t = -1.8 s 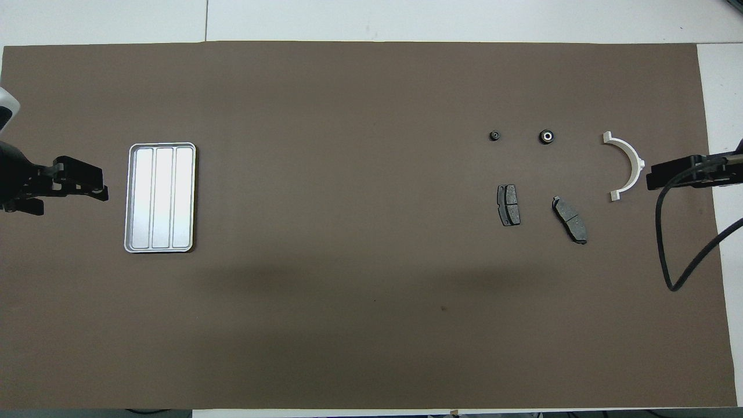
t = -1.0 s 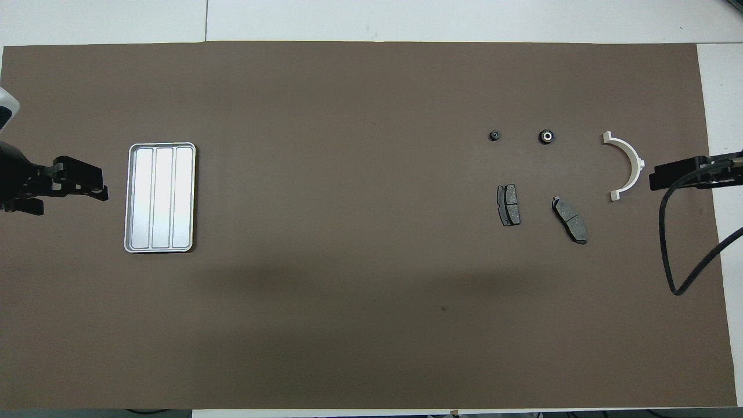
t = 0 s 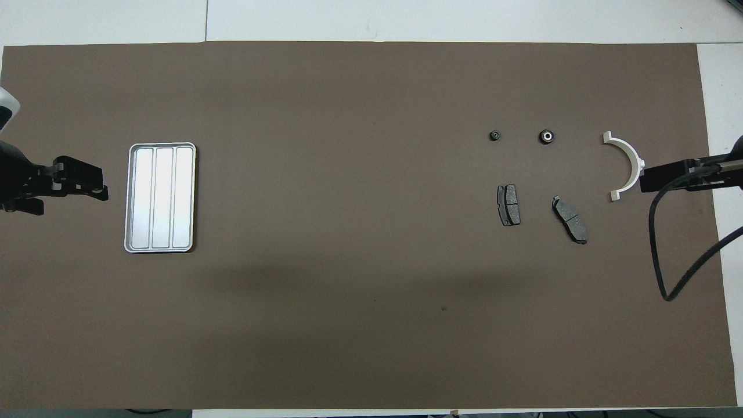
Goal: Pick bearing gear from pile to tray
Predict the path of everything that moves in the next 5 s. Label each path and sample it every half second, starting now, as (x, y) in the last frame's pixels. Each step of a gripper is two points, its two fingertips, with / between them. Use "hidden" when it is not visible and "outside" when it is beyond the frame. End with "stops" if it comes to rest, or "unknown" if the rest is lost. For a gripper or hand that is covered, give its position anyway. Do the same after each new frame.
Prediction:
robot's left gripper: (99, 193)/(38, 207) (99, 193)/(38, 207) (101, 193)/(40, 207) (102, 194)/(41, 207) (105, 194)/(44, 207) (106, 196)/(45, 209) (107, 200)/(46, 213) (113, 196)/(53, 216) (110, 196)/(50, 217) (115, 192)/(60, 221) (161, 197)/(108, 222)
robot's right gripper: (713, 178)/(645, 184) (697, 184)/(632, 190) (615, 173)/(561, 174) (559, 160)/(513, 157) (535, 154)/(495, 150) (525, 148)/(490, 143) (523, 141)/(484, 136) (520, 141)/(488, 135) (518, 142)/(487, 136) (509, 138)/(494, 135) (507, 137)/(497, 135)

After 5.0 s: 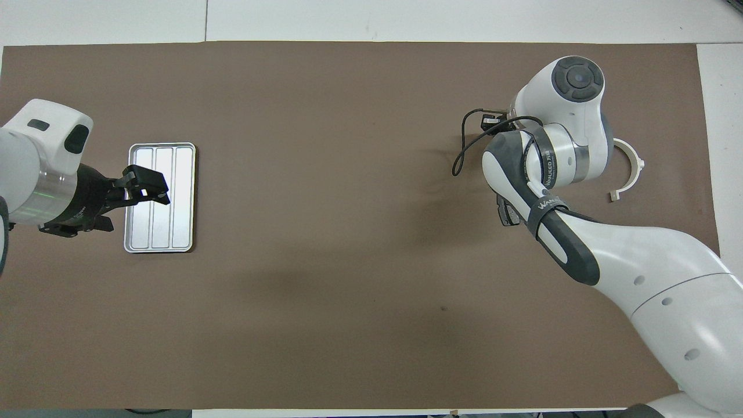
robot's left gripper: (163, 198)/(111, 223) (166, 199)/(115, 225) (202, 196)/(155, 221) (201, 197)/(153, 213) (189, 202)/(141, 213) (190, 202)/(142, 213) (190, 202)/(142, 213) (266, 194)/(222, 211) (342, 200)/(306, 218) (345, 201)/(317, 217) (346, 209)/(320, 223)
robot's right gripper: (507, 137)/(497, 135) (510, 142)/(498, 140) (394, 187)/(383, 181) (346, 213)/(336, 206) (335, 219)/(327, 212) (338, 222)/(330, 215) (367, 206)/(343, 187) (497, 141)/(451, 129) (567, 125)/(522, 121) (577, 140)/(536, 134) (570, 140)/(531, 134)

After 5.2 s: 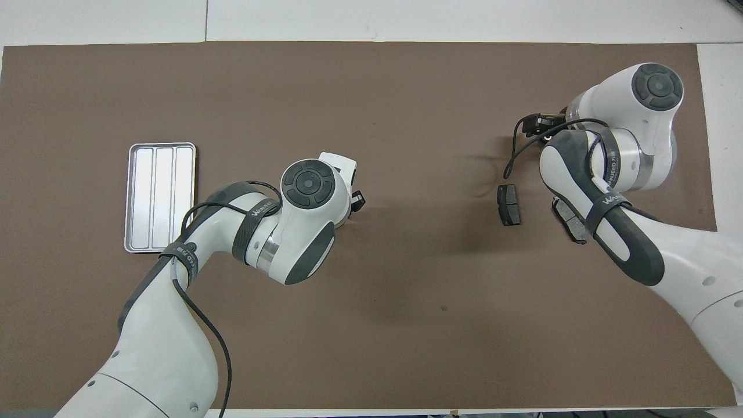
small black bearing gear: hidden hidden (238, 207) (162, 208) (156, 216) (159, 224) stops
larger black bearing gear: (546, 137) hidden hidden hidden hidden hidden hidden hidden hidden hidden (330, 219)
robot's left gripper: (343, 211)/(324, 222) (329, 213)/(320, 218) (221, 201)/(210, 204) (165, 204)/(154, 205) (162, 214)/(152, 215) (161, 220)/(151, 221) (161, 222)/(151, 222) (161, 222)/(151, 222) (167, 211)/(129, 214) (194, 204)/(156, 212) (295, 206)/(261, 222)
robot's right gripper: (568, 138)/(530, 132) (563, 139)/(527, 134) (555, 134)/(535, 132) (553, 134)/(538, 132) (563, 134)/(546, 133) (493, 160)/(474, 154) (368, 204)/(354, 192) (334, 224)/(323, 214) (336, 220)/(325, 210) (365, 199)/(336, 170) (421, 168)/(388, 142)

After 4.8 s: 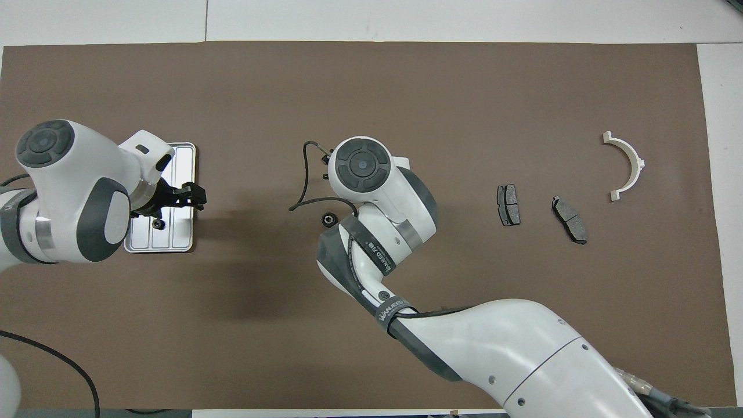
larger black bearing gear: (330, 219) (330, 219) (330, 219) (330, 219) (305, 211) (259, 196) (154, 179) stops
robot's left gripper: (240, 200)/(203, 213) (323, 213)/(292, 228) (333, 210)/(304, 225) (331, 210)/(310, 222) (325, 213)/(312, 220) (240, 181)/(226, 187) (157, 170)/(142, 175) (165, 168)/(151, 172) (159, 172)/(145, 176) (151, 166)/(112, 179) (68, 196)/(12, 217)
robot's right gripper: (395, 179)/(365, 151) (449, 157)/(412, 136) (531, 131)/(487, 118) (620, 134)/(566, 135) (699, 168)/(634, 174) (717, 206)/(650, 210) (713, 207)/(647, 211) (716, 206)/(650, 210) (725, 189)/(656, 193) stops

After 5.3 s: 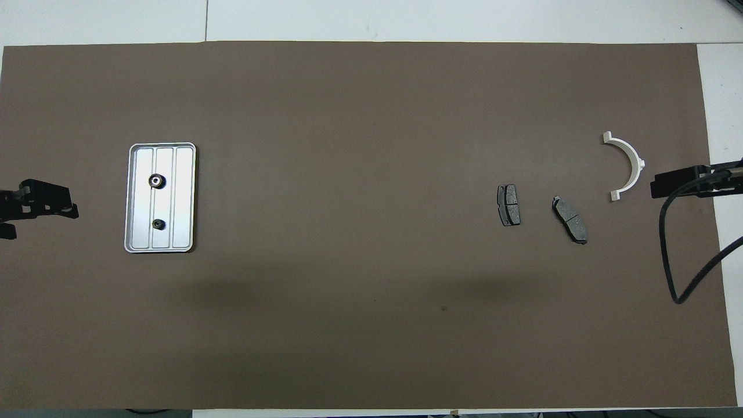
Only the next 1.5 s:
robot's left gripper: (69, 211)/(10, 230) (88, 203)/(30, 220) (89, 191)/(30, 207) (80, 191)/(19, 205)

